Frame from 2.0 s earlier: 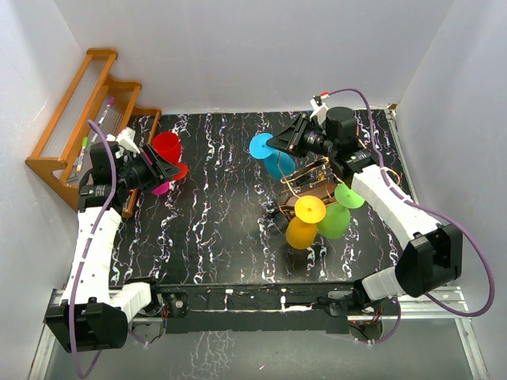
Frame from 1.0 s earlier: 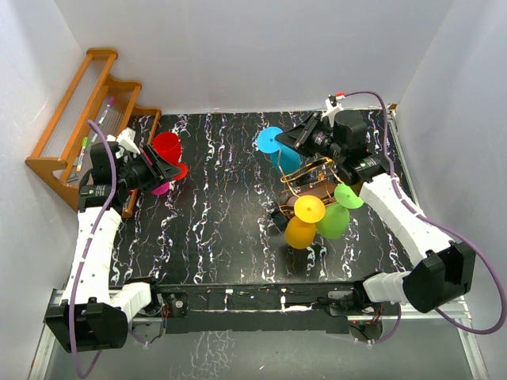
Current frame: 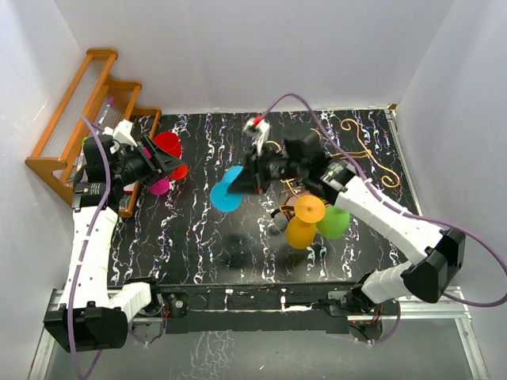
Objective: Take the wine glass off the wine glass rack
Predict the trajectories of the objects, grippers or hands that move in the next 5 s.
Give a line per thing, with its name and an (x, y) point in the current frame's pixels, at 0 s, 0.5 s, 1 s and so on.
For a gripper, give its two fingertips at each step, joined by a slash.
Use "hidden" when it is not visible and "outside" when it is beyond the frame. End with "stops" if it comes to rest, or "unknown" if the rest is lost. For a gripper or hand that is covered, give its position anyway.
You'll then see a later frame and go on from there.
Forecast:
blue wine glass: (230, 187) (238, 200) (232, 206) (224, 209) (217, 206) (206, 173) (196, 144) (201, 142) stops
robot's left gripper: (172, 169)/(181, 161) (186, 184)/(193, 174) (193, 193)/(200, 183) (195, 204)/(205, 194) (201, 203)/(201, 202) (181, 164)/(182, 164) (184, 142)/(185, 142) (187, 136)/(188, 136) (181, 137)/(190, 137) (158, 136)/(169, 132) (178, 147)/(188, 144)
robot's right gripper: (228, 188)/(229, 187) (241, 238)/(241, 236) (244, 240)/(244, 239) (242, 239)/(241, 238) (240, 237)/(237, 235) (248, 249)/(241, 241) (241, 257)/(238, 247) (243, 254)/(241, 245) (243, 255)/(241, 244) (188, 165)/(197, 150) (299, 120)/(312, 121)

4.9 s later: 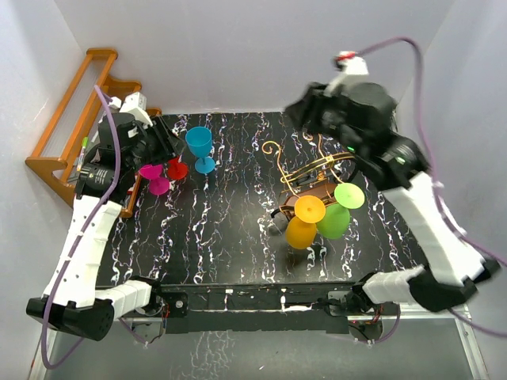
green wine glass: (338, 214) (338, 214) (338, 214) (338, 214) (338, 214) (338, 214) (349, 215) (348, 207) (343, 198) (327, 187) (324, 172)
robot's left gripper: (174, 145)/(184, 142) (185, 155)/(195, 152) (187, 158)/(196, 156) (188, 162)/(198, 160) (190, 165)/(199, 163) (192, 169)/(201, 167) stops
robot's right gripper: (284, 109)/(298, 108) (313, 165)/(321, 168) (344, 191)/(346, 199) (352, 211)/(354, 220) (350, 206)/(353, 216) (355, 200)/(357, 208) (359, 200)/(360, 202) (366, 197)/(367, 199) (350, 185)/(351, 186) (334, 174)/(334, 175) (337, 157)/(338, 158)

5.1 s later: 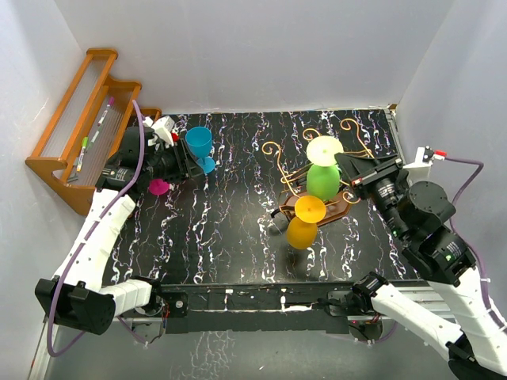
green wine glass: (323, 170) (288, 138) (255, 138) (238, 165) (238, 184) (237, 195) (232, 201) (226, 202) (206, 186) (192, 172) (189, 167)
robot's left gripper: (193, 172)/(202, 170) (190, 171)/(199, 169) (188, 168)/(197, 165) (186, 162)/(195, 158) (193, 167)/(205, 160) (204, 178)/(214, 171) (209, 188)/(219, 181) (212, 194)/(216, 193) (188, 179)/(189, 178) (176, 170)/(177, 170) (174, 164)/(175, 163)
robot's right gripper: (337, 153)/(337, 154) (280, 111)/(282, 110) (266, 141)/(267, 139) (230, 210)/(231, 208) (245, 229)/(244, 228) (251, 234)/(250, 233) (245, 233)/(244, 233) (241, 234)/(241, 233) (246, 236)/(241, 231) stops

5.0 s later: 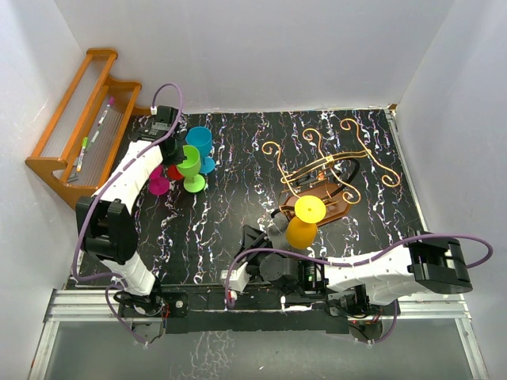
orange wine glass: (304, 224) (304, 224) (304, 224) (304, 224) (304, 224) (304, 224) (304, 224) (304, 224) (312, 226) (315, 225) (309, 221)
robot's left gripper: (174, 163)/(175, 163) (172, 161)/(178, 159) (162, 146)/(169, 144) (160, 157)/(166, 155) (170, 160)/(176, 158) (174, 162)/(180, 160) (176, 166)/(183, 164) stops
robot's right gripper: (246, 235)/(243, 227) (246, 235)/(244, 227) (226, 218)/(228, 206) (258, 102)/(274, 95) (308, 187)/(318, 188) (322, 206)/(330, 213) (321, 209)/(329, 216) (319, 206)/(323, 210) (321, 205)/(322, 206) (321, 205)/(322, 206) (314, 204)/(315, 205)

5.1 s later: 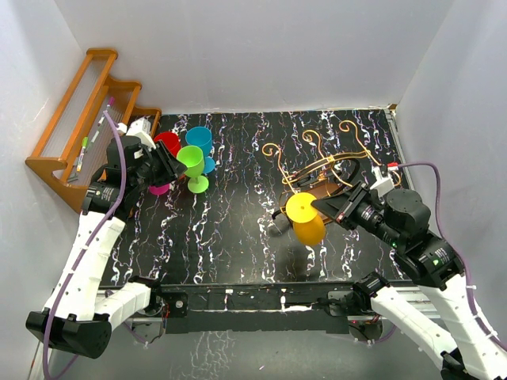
orange wine glass: (307, 220) (307, 221) (315, 219) (293, 213) (253, 204) (236, 205) (234, 212) (230, 216) (224, 216) (208, 209) (181, 193)
robot's left gripper: (178, 168)/(184, 166) (179, 170)/(185, 168) (180, 171)/(186, 169) (180, 171)/(186, 169) (181, 174)/(187, 172) (171, 167)/(178, 164) (189, 174)/(197, 171) (203, 196)/(210, 192) (206, 203)/(213, 200) (194, 204)/(195, 204) (161, 187)/(162, 187)
robot's right gripper: (313, 202)/(313, 202) (312, 201)/(313, 202) (325, 203)/(326, 203) (297, 191)/(298, 192) (258, 186)/(258, 186) (218, 211)/(219, 210) (246, 246)/(246, 245) (241, 248)/(240, 247) (237, 246)/(237, 246) (238, 247)/(235, 244) (245, 250)/(240, 245)

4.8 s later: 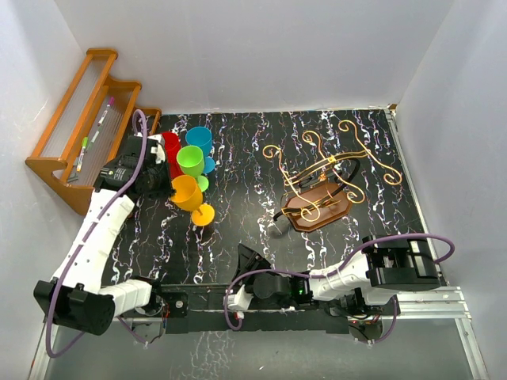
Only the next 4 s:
orange wine glass: (190, 199) (175, 188) (172, 183) (170, 179) stops
robot's left gripper: (172, 193)/(173, 193) (155, 182)/(155, 182) (153, 174)/(157, 173) (149, 168)/(159, 164) (142, 165)/(155, 160) (154, 173)/(167, 169) (163, 162)/(176, 159) (167, 156)/(179, 153) (169, 155)/(181, 152)
robot's right gripper: (245, 251)/(239, 246) (244, 247)/(239, 241) (245, 248)/(241, 241) (241, 246)/(237, 238) (219, 159)/(226, 147) (302, 91)/(316, 88) (311, 123)/(325, 122) (328, 115)/(345, 114) (328, 112)/(345, 112)

